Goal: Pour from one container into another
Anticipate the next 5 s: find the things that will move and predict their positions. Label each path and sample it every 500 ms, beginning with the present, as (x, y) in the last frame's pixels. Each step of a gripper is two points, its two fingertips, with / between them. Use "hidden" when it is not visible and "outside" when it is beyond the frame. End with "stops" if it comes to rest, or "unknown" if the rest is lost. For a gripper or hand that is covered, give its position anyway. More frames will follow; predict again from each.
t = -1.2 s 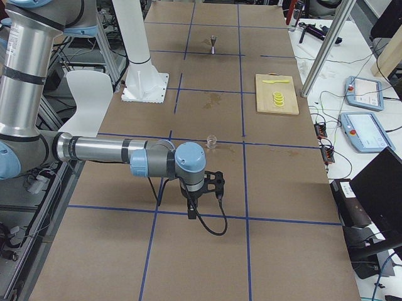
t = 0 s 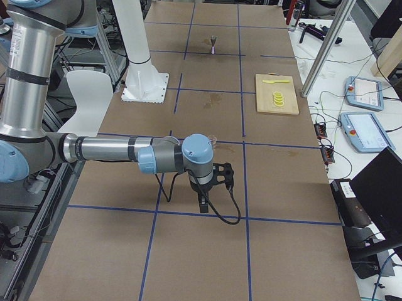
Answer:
robot's left gripper: outside outside outside outside (234, 3)/(227, 7) (228, 18)/(222, 22) (224, 27)/(221, 31) (218, 29)/(215, 34) (214, 32)/(212, 37) (212, 36)/(210, 41) (212, 39)/(209, 44)
robot's right gripper: (203, 187)/(205, 209) (215, 179)/(219, 200) (216, 176)/(221, 197) stops

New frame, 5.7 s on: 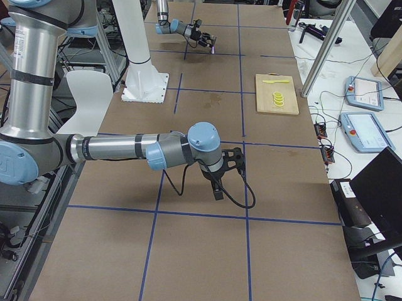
steel jigger: (213, 45) (213, 45) (213, 45) (213, 45) (213, 45) (213, 45) (213, 45) (211, 41) (209, 37) (208, 34) (209, 31)
robot's left gripper: (211, 44)/(209, 50) (212, 45)/(210, 50) (212, 46)/(211, 50) (212, 47)/(211, 50) (212, 47)/(211, 50) (211, 47)/(210, 51) (211, 49)/(210, 50) (211, 46)/(210, 47) (209, 40)/(207, 41) (205, 38)/(203, 39) (208, 35)/(205, 36)

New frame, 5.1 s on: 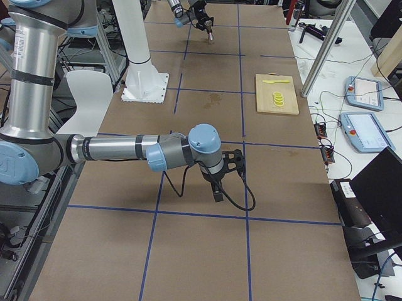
steel jigger: (210, 31) (216, 42) (223, 53) (226, 62) (224, 69) stops
robot's left gripper: (208, 36)/(206, 37) (217, 45)/(214, 46) (225, 58)/(222, 58) (223, 70)/(220, 70) (223, 76)/(220, 76) stops
robot's right gripper: (216, 176)/(220, 197) (216, 176)/(219, 198) (216, 176)/(219, 198) (215, 177)/(218, 198) (215, 177)/(218, 198) (218, 166)/(220, 187) (217, 135)/(216, 154) (219, 121)/(215, 138) (215, 122)/(211, 136) (213, 126)/(209, 139) (214, 127)/(210, 141)

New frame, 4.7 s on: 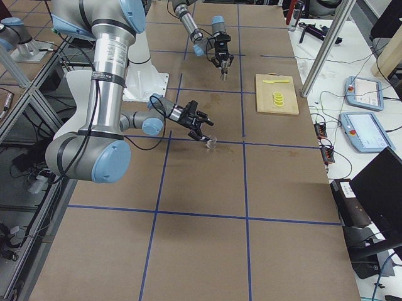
small clear glass cup: (212, 142) (212, 142) (212, 142) (212, 142) (212, 142) (212, 143) (212, 143) (212, 143) (212, 141) (212, 139) (216, 127)
robot's right gripper: (213, 126)/(209, 139) (214, 129)/(211, 142) (215, 132)/(212, 144) (215, 135)/(213, 147) (215, 138)/(212, 150) (215, 140)/(212, 150) (214, 141)/(212, 150) (214, 141)/(212, 150) (214, 143)/(213, 149) (215, 139)/(213, 146) (218, 130)/(217, 135)

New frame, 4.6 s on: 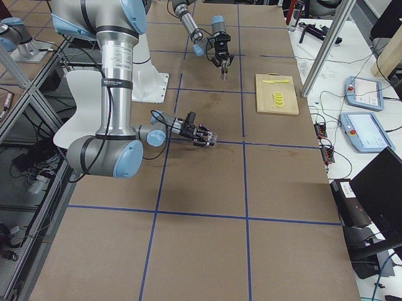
small clear glass cup: (212, 139) (217, 125) (222, 112) (227, 99) (228, 88) (229, 79) (230, 72) (231, 68) (230, 67) (230, 64) (229, 62)
robot's right gripper: (215, 138)/(214, 144) (219, 129)/(218, 134) (223, 115)/(223, 120) (228, 100)/(229, 105) (229, 89)/(230, 93) (230, 77)/(232, 79) (231, 71)/(233, 72) (231, 71)/(233, 71) (231, 71)/(232, 70) (230, 68)/(232, 66) (229, 66)/(231, 64)

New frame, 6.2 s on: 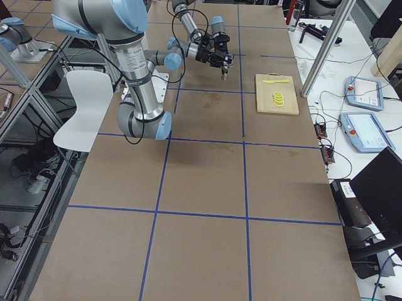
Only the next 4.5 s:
robot's right gripper: (229, 66)/(231, 62) (229, 66)/(231, 61) (230, 65)/(232, 60) (230, 65)/(232, 60) (230, 65)/(232, 60) (230, 65)/(232, 60) (230, 65)/(232, 59) (231, 60)/(233, 55) stops

